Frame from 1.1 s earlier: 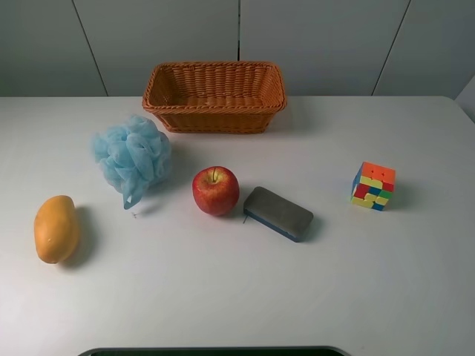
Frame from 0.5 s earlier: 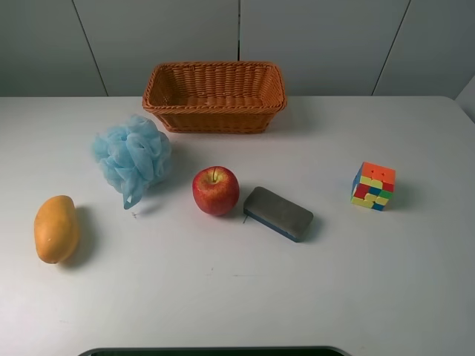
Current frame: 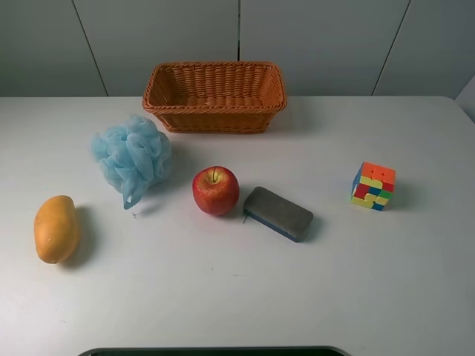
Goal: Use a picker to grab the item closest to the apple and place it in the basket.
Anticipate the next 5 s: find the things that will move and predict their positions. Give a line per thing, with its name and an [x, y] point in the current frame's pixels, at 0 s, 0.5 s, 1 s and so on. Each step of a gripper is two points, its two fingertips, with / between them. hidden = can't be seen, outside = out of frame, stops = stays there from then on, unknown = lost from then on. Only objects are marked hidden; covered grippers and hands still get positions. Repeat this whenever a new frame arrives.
grey and blue board eraser: [278, 214] [278, 214] [278, 214] [278, 214] [278, 214] [278, 214] [278, 214] [280, 212] [275, 175] [266, 117] [257, 60]
black robot gripper: outside [414, 137]/[412, 129] [334, 182]/[346, 175] [283, 214]/[315, 208] [275, 225]/[299, 219] [271, 231]/[292, 226] [270, 234]/[290, 228] [272, 230]/[293, 224] [267, 189]/[289, 181] [256, 129]/[281, 118] [245, 70]/[274, 55]

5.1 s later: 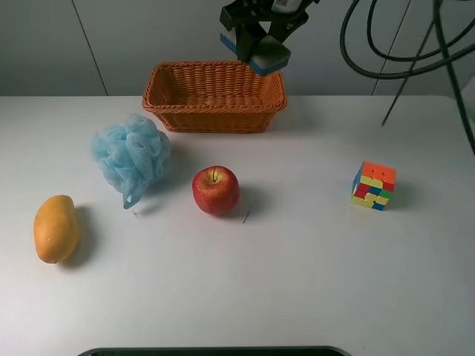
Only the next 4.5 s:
grey and blue board eraser: [255, 50] [245, 62] [235, 82] [232, 102] stops
black robot gripper: [243, 60]/[272, 44] [234, 69]/[261, 58] [223, 85]/[249, 79] [213, 89]/[252, 81] [221, 63]/[265, 54] [259, 24]/[301, 28] [282, 0]/[323, 13] outside outside outside

